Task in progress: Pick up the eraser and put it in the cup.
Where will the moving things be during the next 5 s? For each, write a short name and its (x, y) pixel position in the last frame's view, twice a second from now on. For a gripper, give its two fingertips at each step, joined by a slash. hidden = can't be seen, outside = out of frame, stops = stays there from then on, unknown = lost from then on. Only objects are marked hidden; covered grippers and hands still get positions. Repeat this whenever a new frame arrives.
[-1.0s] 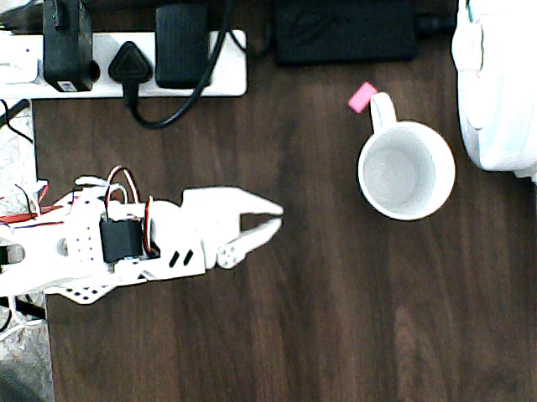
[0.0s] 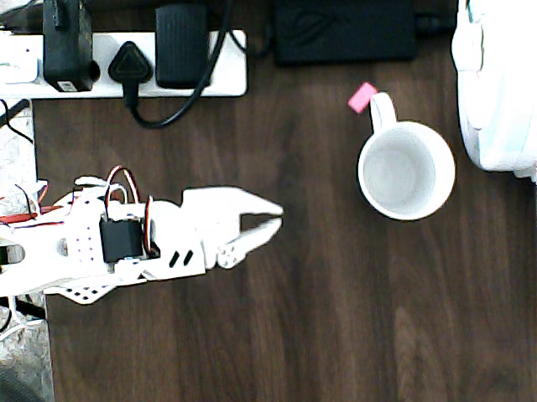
white robot gripper: (282, 210)/(280, 220) (282, 210)/(280, 220) (283, 210)/(282, 220) (305, 158)/(314, 185) (331, 121)/(343, 152) (346, 98)/(362, 128) (353, 93)/(371, 122) (358, 91)/(378, 119) (362, 90)/(380, 113) (357, 84)/(366, 99) (359, 90)/(365, 104)

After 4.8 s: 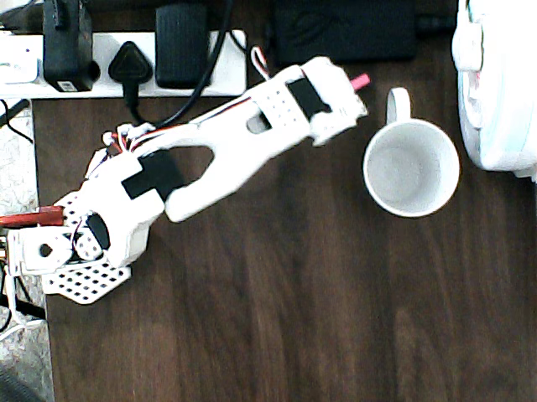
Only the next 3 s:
pink eraser: (357, 83) (382, 112) (406, 142) (430, 172) (413, 179) (399, 184) (399, 184)
white robot gripper: (350, 79)/(357, 92) (373, 107)/(378, 122) (397, 135)/(400, 152) (420, 163)/(422, 182) (365, 183)/(365, 197) (313, 203)/(311, 213) (284, 219)/(282, 229)

